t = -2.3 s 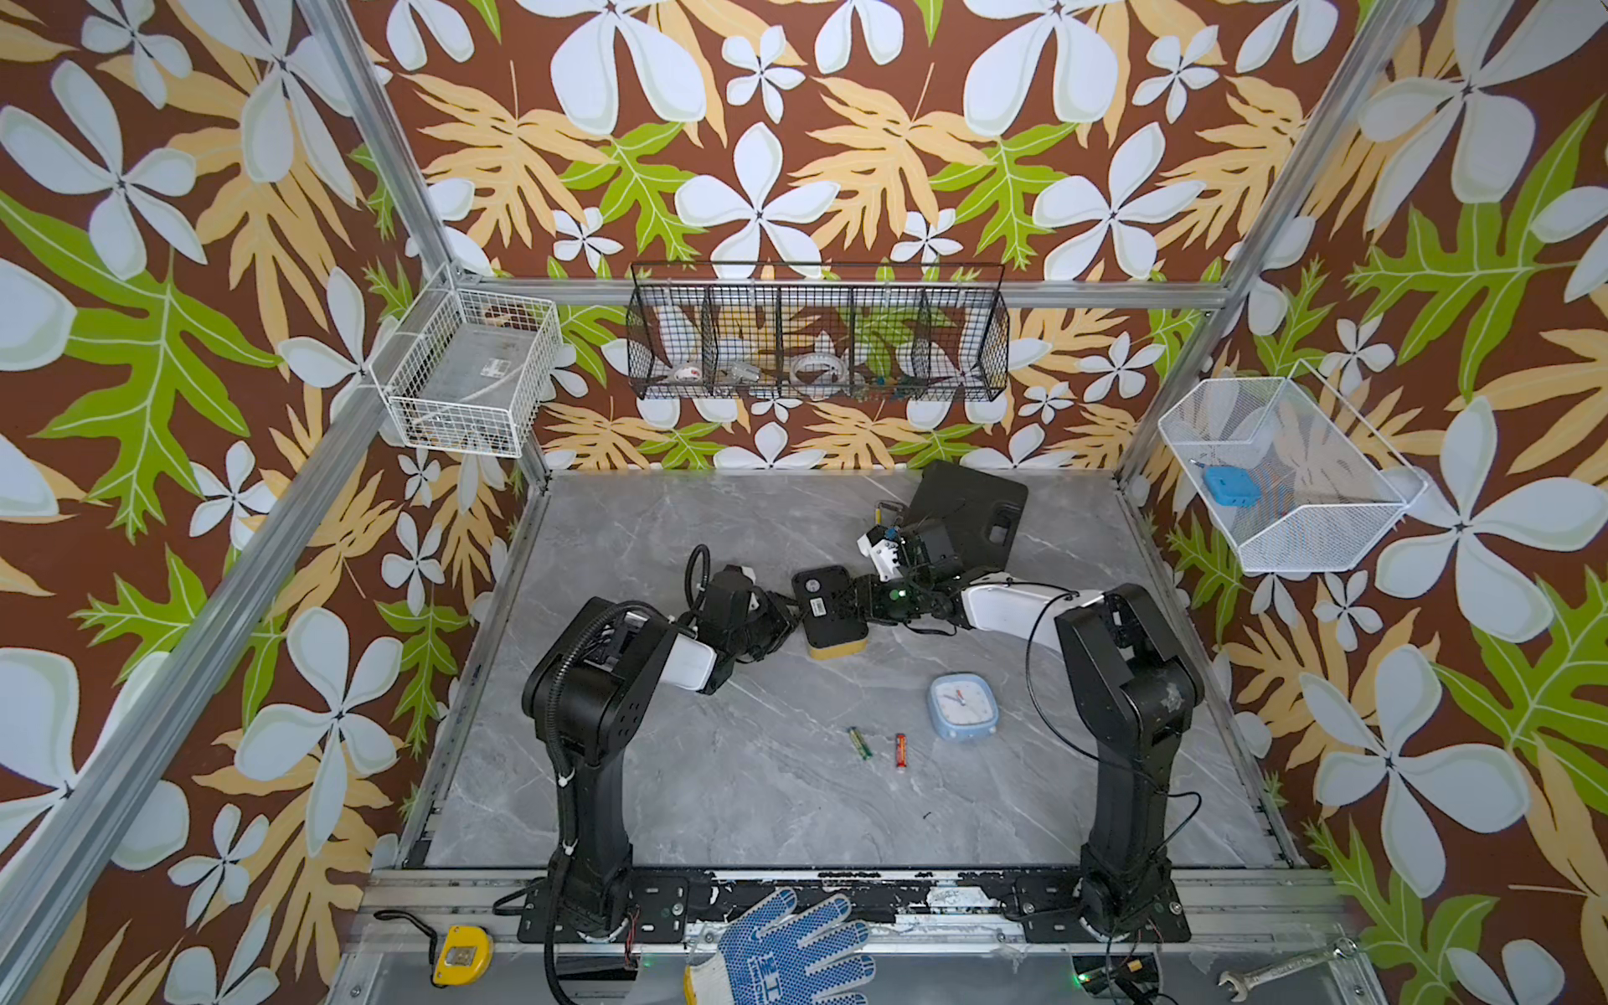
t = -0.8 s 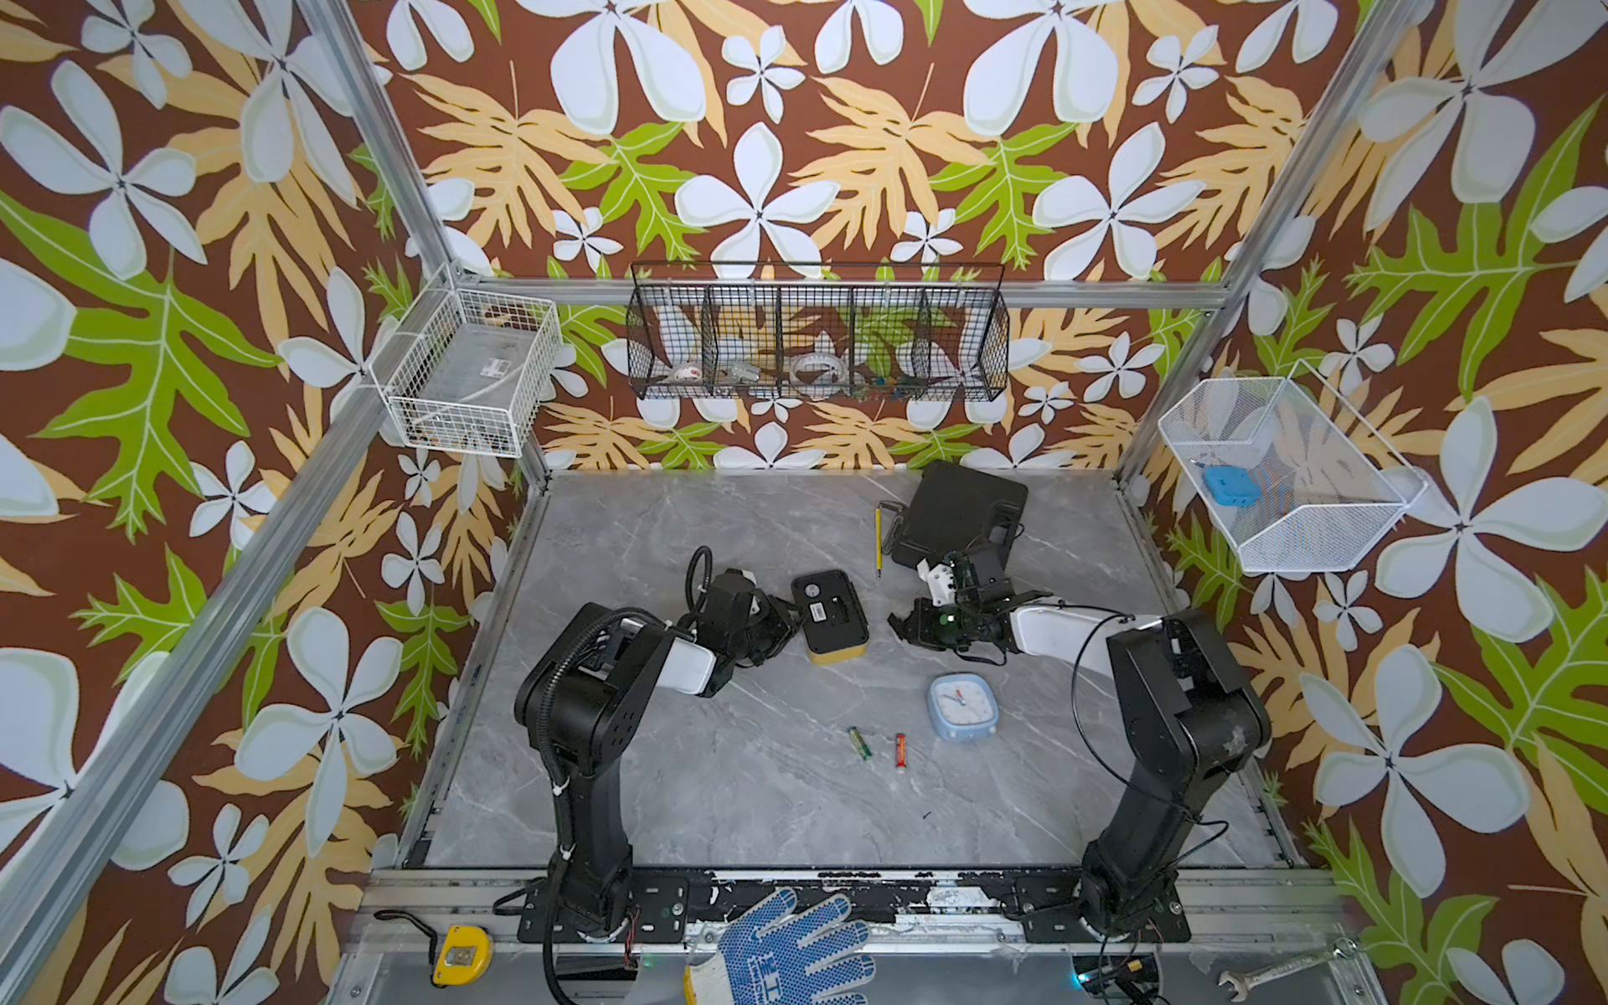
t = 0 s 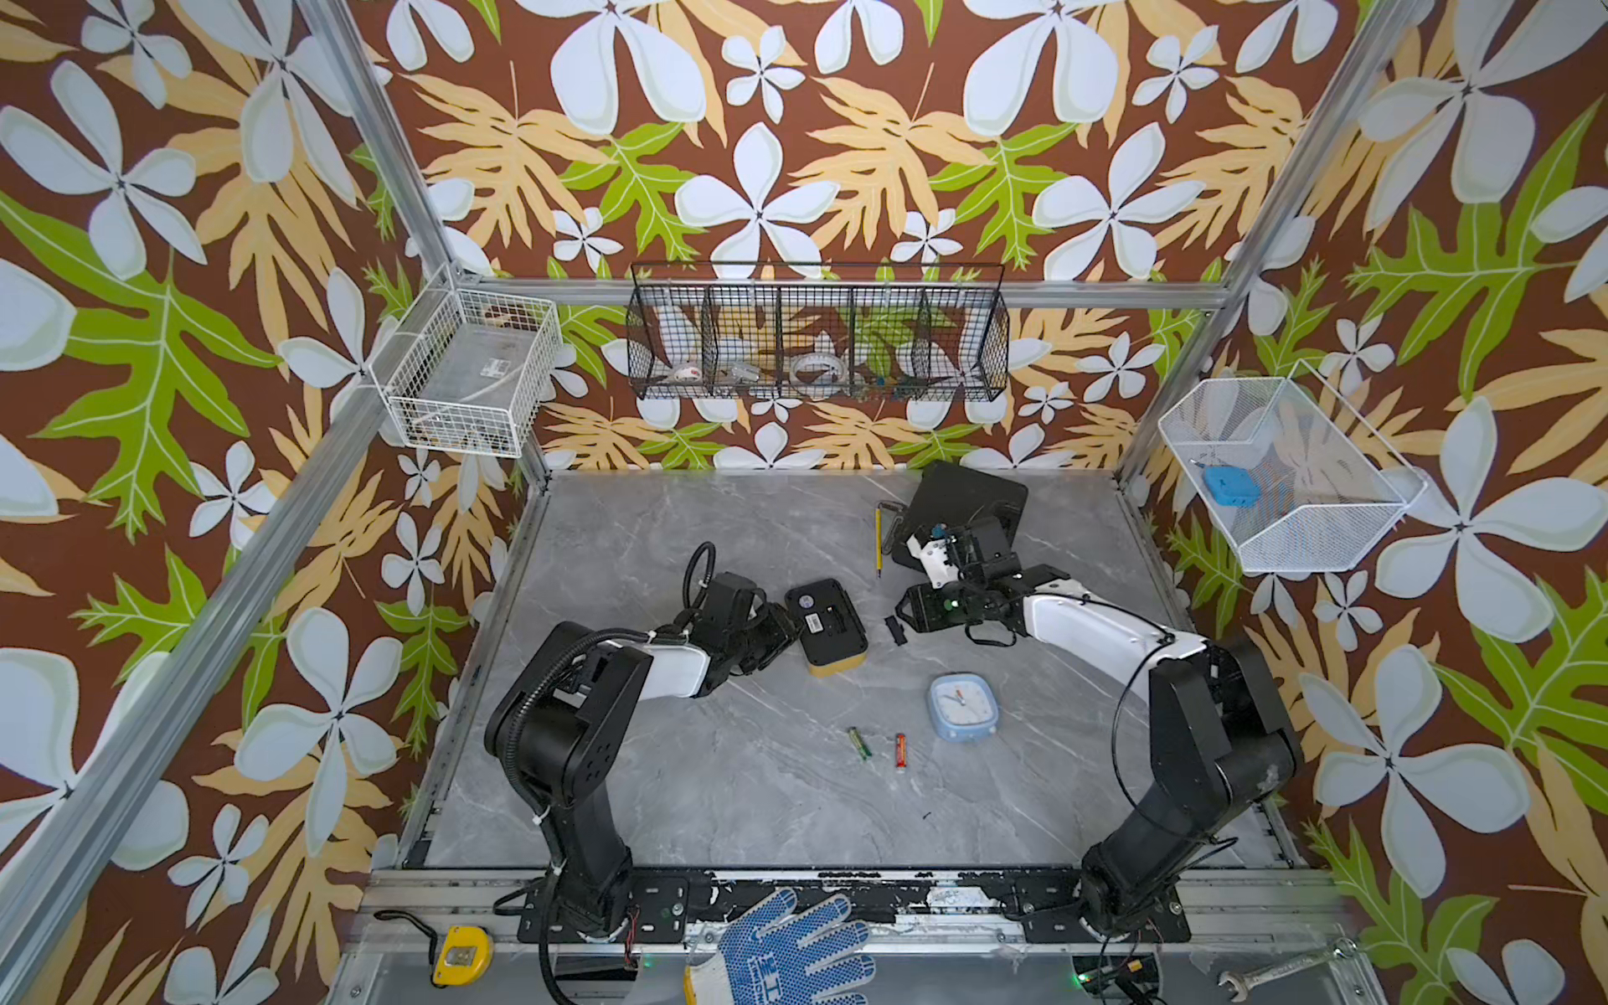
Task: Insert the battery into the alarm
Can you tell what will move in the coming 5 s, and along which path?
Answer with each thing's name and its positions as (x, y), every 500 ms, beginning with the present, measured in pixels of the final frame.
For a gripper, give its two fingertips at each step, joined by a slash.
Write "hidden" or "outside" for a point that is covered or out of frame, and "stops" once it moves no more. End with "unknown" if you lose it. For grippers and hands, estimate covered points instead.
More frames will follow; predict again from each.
robot's left gripper: (785, 638)/(804, 622) (771, 617)/(797, 600) (763, 621)/(792, 606) (759, 627)/(788, 612) (757, 622)/(786, 607) (781, 609)/(818, 616) (858, 648)/(869, 695) (900, 670)/(885, 703) (915, 689)/(890, 717) (913, 688)/(892, 708) (899, 690)/(892, 696)
robot's right gripper: (894, 613)/(916, 607) (851, 716)/(869, 699) (845, 726)/(861, 710) (856, 736)/(874, 721) (859, 735)/(866, 730) (863, 688)/(868, 685) (877, 658)/(882, 656) (884, 681)/(889, 680) stops

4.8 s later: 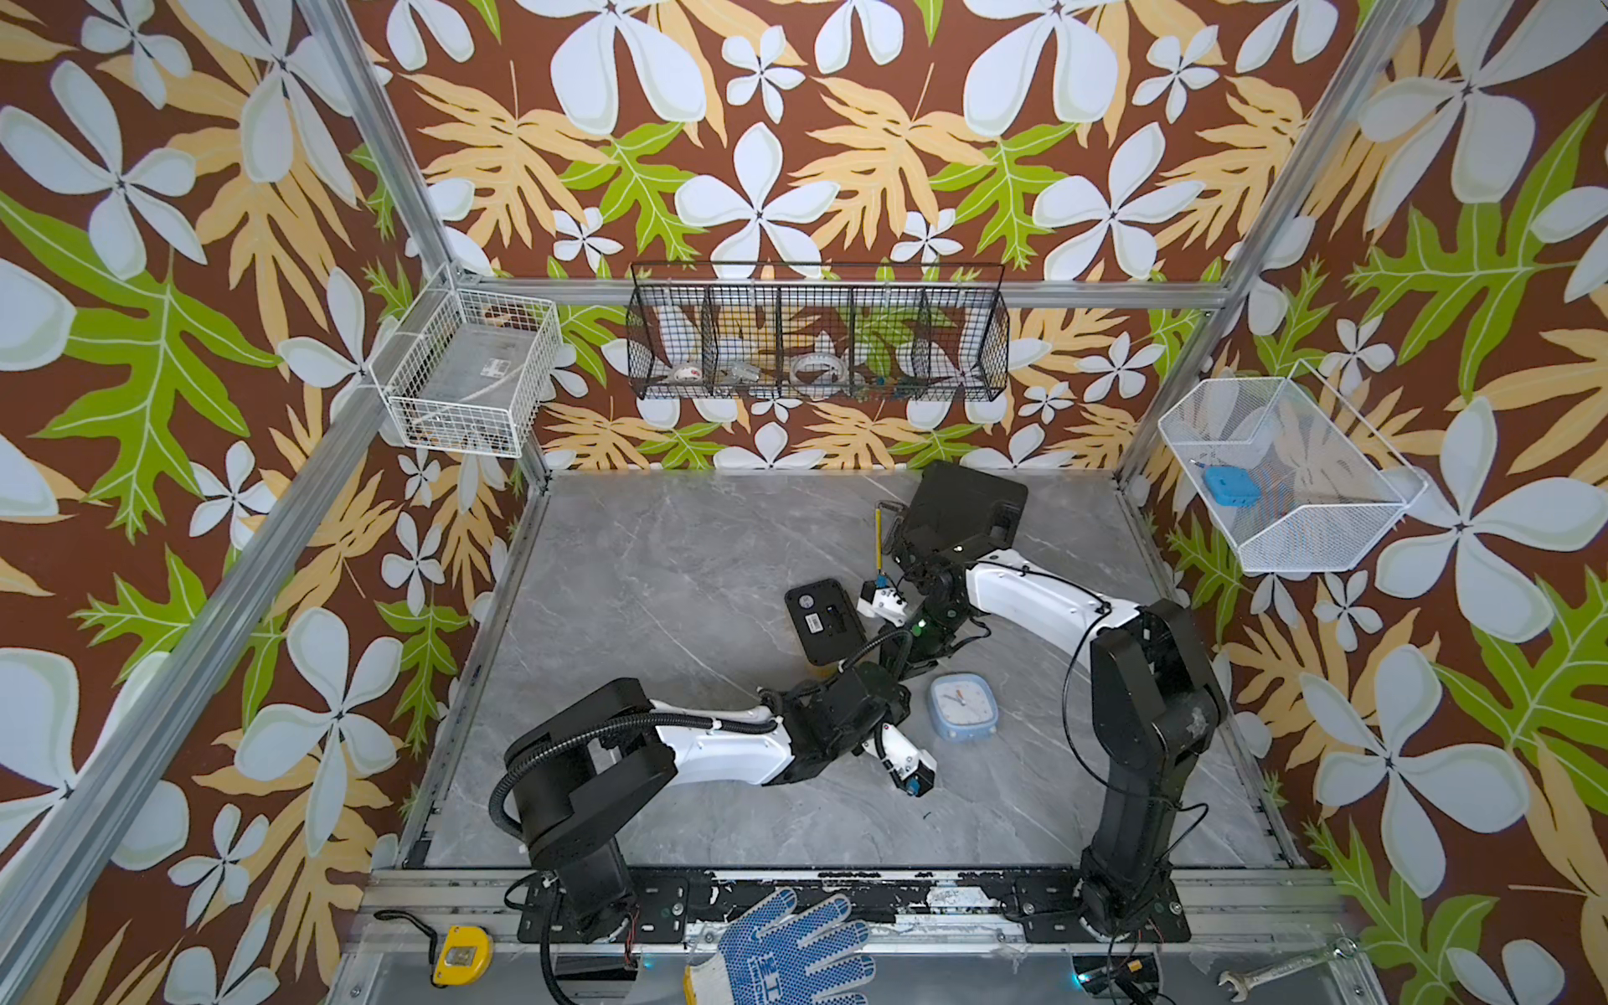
robot's left gripper: (905, 688)/(892, 700) (903, 684)/(898, 690) (896, 621)/(898, 629) (858, 555)/(865, 559) (839, 555)/(846, 556) (843, 575)/(850, 575) (829, 589)/(836, 588) (828, 607)/(836, 605) (819, 616)/(845, 608) (790, 587)/(831, 575) (767, 612)/(802, 596)
robot's right gripper: (880, 686)/(885, 684) (868, 681)/(888, 677) (885, 570)/(921, 572) (918, 595)/(959, 596) (904, 617)/(942, 615) (896, 627)/(934, 624) (897, 632)/(935, 627) (896, 636)/(933, 631) (894, 639)/(931, 633) (867, 632)/(896, 624) (855, 649)/(875, 642)

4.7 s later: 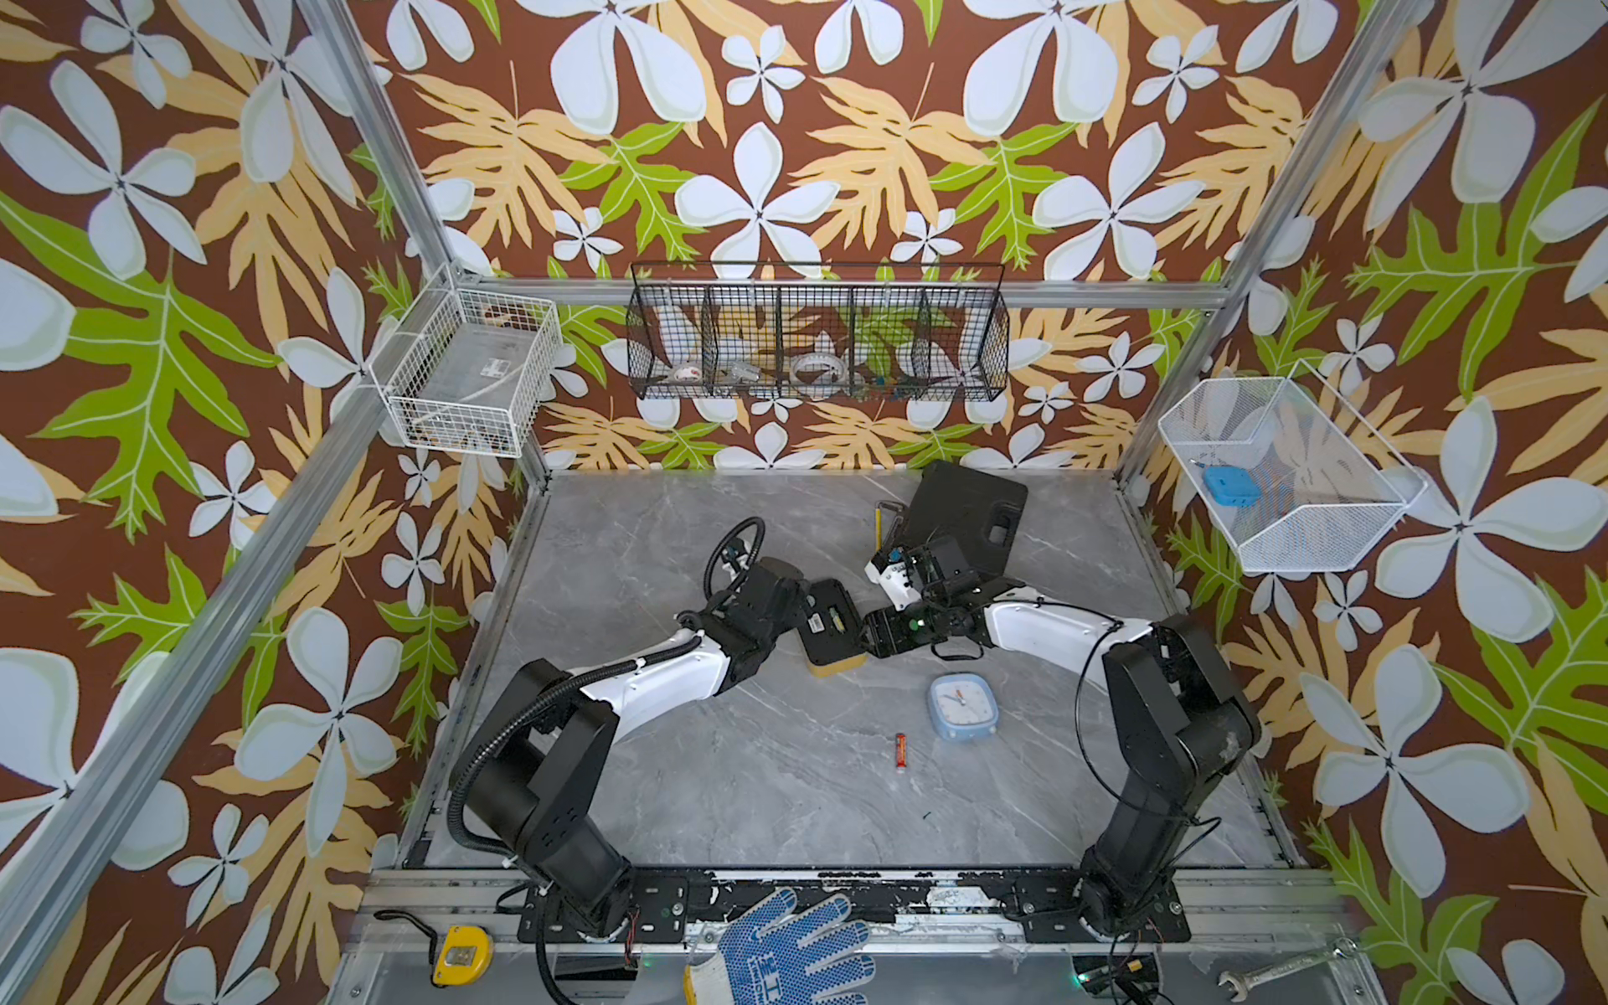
black and yellow alarm clock: (829, 626) (829, 626) (829, 626) (829, 626) (827, 633) (824, 628) (821, 623) (816, 611) (809, 596) (807, 597) (823, 593)
robot's left gripper: (761, 605)/(798, 588) (770, 610)/(805, 597) (788, 590)/(823, 580) (777, 624)/(809, 610) (778, 625)/(812, 608) (778, 632)/(811, 609) (788, 615)/(802, 603) (786, 600)/(804, 592) (779, 584)/(801, 579) (787, 584)/(812, 581) (796, 581)/(821, 584)
robot's right gripper: (854, 641)/(882, 632) (855, 661)/(870, 656) (861, 627)/(877, 621) (850, 617)/(865, 613) (844, 618)/(850, 616) (843, 614)/(846, 614) (840, 614)/(842, 614) (843, 611)/(862, 608) (845, 620)/(865, 616) (833, 632)/(849, 630) (844, 626)/(862, 624)

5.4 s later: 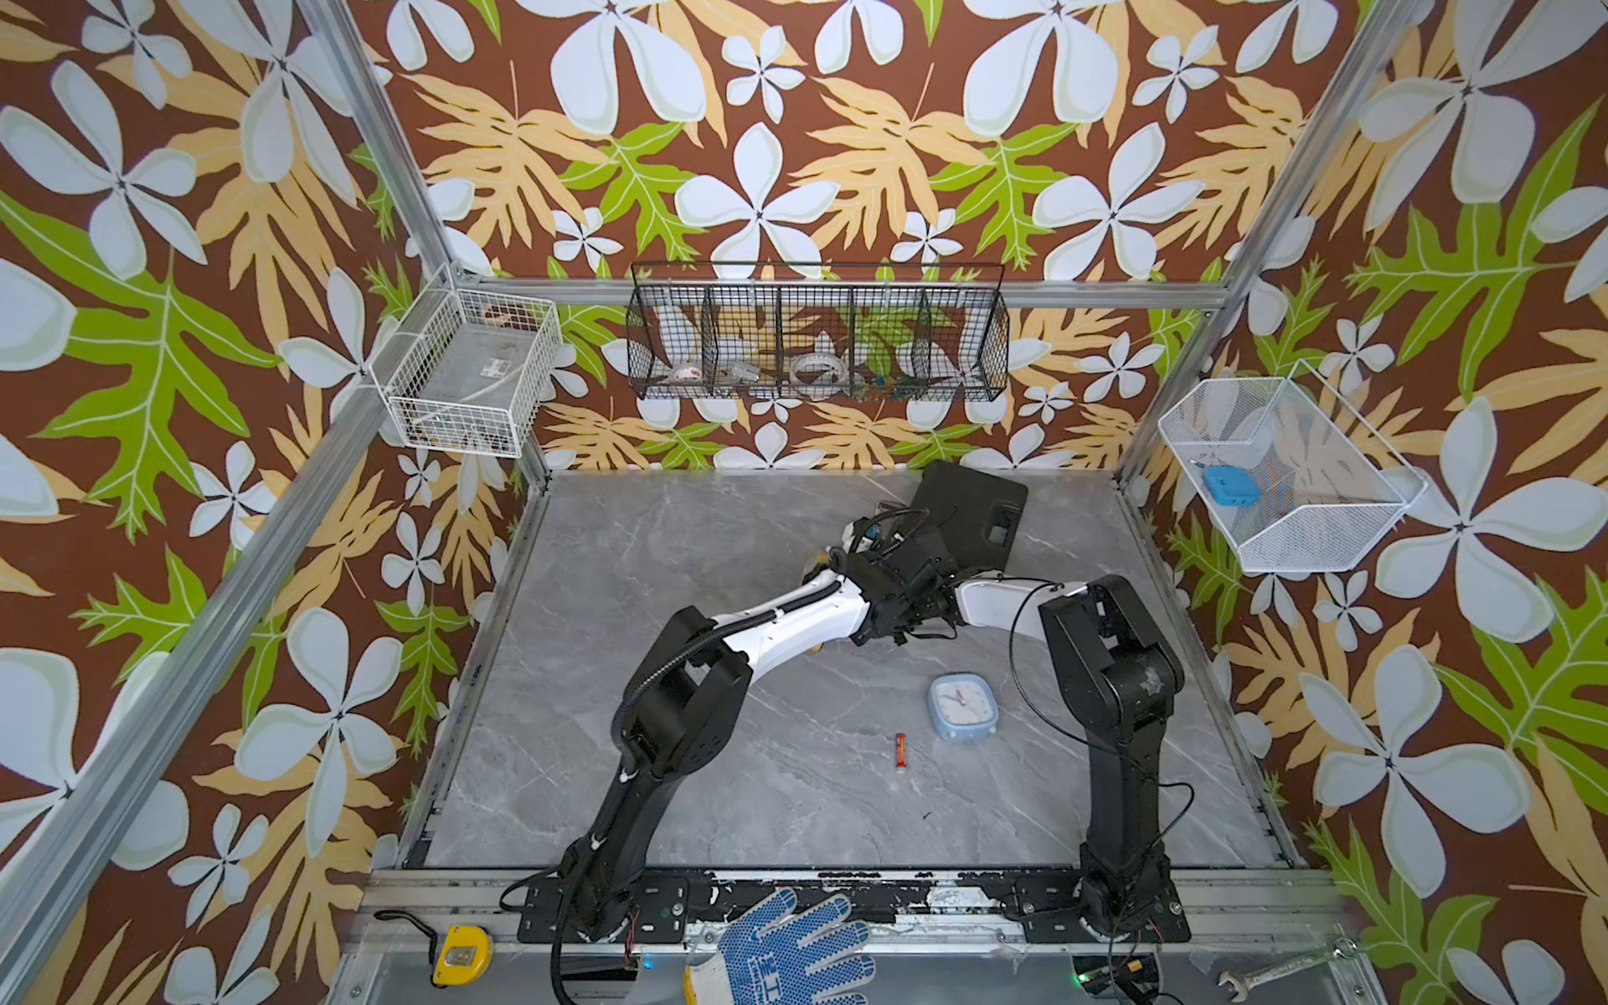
black and yellow alarm clock: (839, 585) (803, 598) (766, 611) (776, 614) (793, 619) (804, 626) (814, 634) (821, 635) stops
robot's left gripper: (806, 581)/(828, 590) (784, 580)/(806, 589) (731, 601)/(757, 597) (755, 603)/(777, 597) (762, 606)/(783, 600) (771, 615)/(792, 609) (785, 625)/(802, 617) (797, 635)/(810, 621) stops
robot's right gripper: (835, 621)/(854, 624) (839, 623)/(857, 625) (854, 633)/(879, 633) (865, 670)/(892, 671) (859, 674)/(880, 672) (866, 674)/(874, 672) (871, 625)/(877, 624) (843, 587)/(848, 586) (839, 599)/(843, 598) (831, 610)/(835, 609) (835, 616)/(840, 614)

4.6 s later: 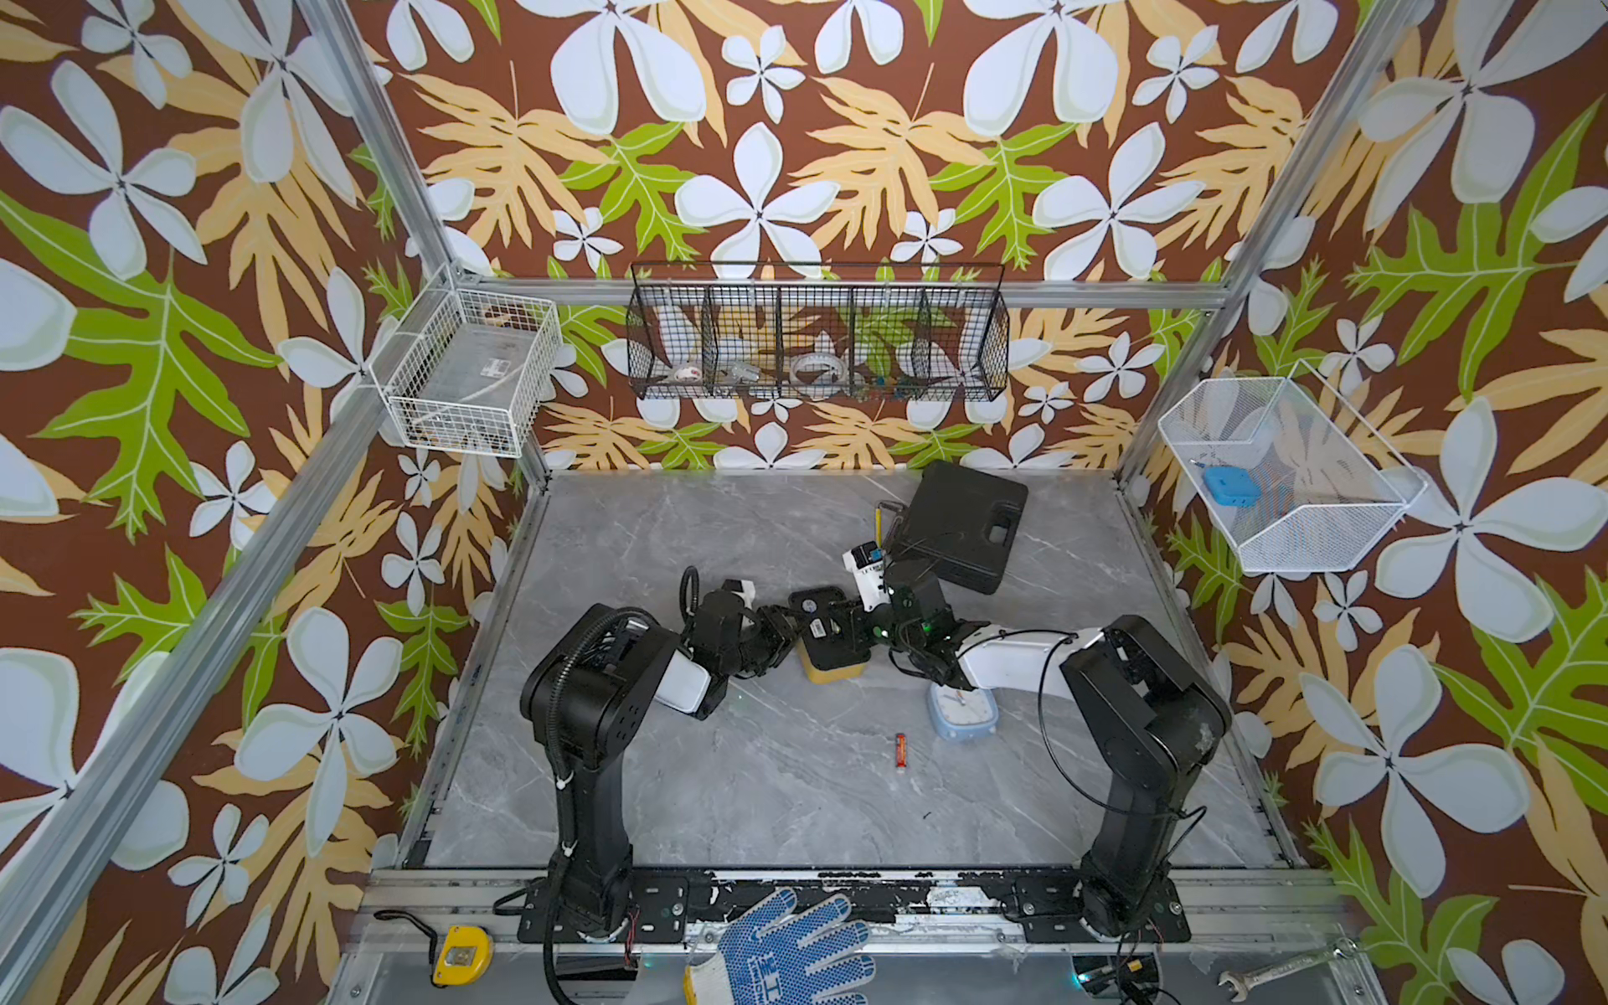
robot's right gripper: (830, 610)/(834, 608) (834, 618)/(839, 616) (837, 622)/(842, 620) (829, 631)/(854, 620) (838, 585)/(866, 576) (845, 613)/(870, 609) (845, 610)/(864, 609) (845, 610)/(865, 608) (838, 581)/(854, 577) (833, 594)/(840, 592) (835, 603)/(843, 601)

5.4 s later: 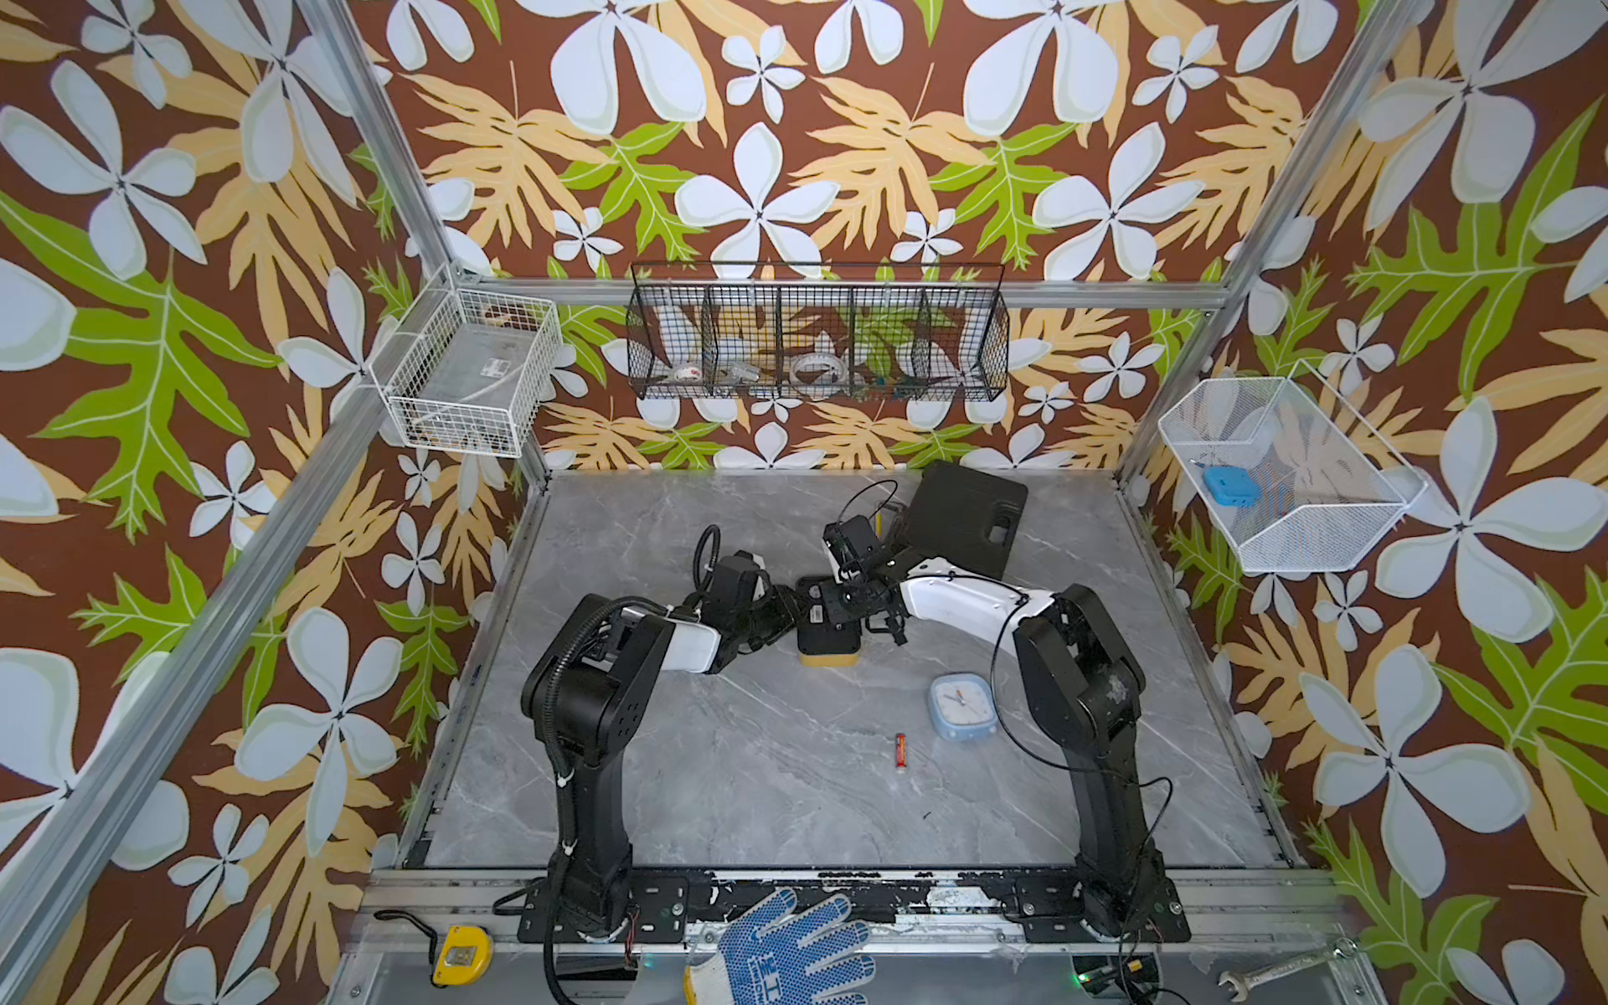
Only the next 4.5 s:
black battery cover: (895, 628) (895, 628) (895, 628) (895, 628) (895, 628) (894, 629) (889, 628) (885, 617) (882, 605) (879, 598)
robot's right gripper: (835, 604)/(837, 604) (830, 590)/(845, 585) (904, 598)/(920, 595) (899, 620)/(913, 618) (898, 625)/(908, 624) (897, 628)/(903, 627) (898, 628)/(900, 628) (902, 608)/(903, 608) (880, 597)/(881, 597) (864, 603)/(865, 604)

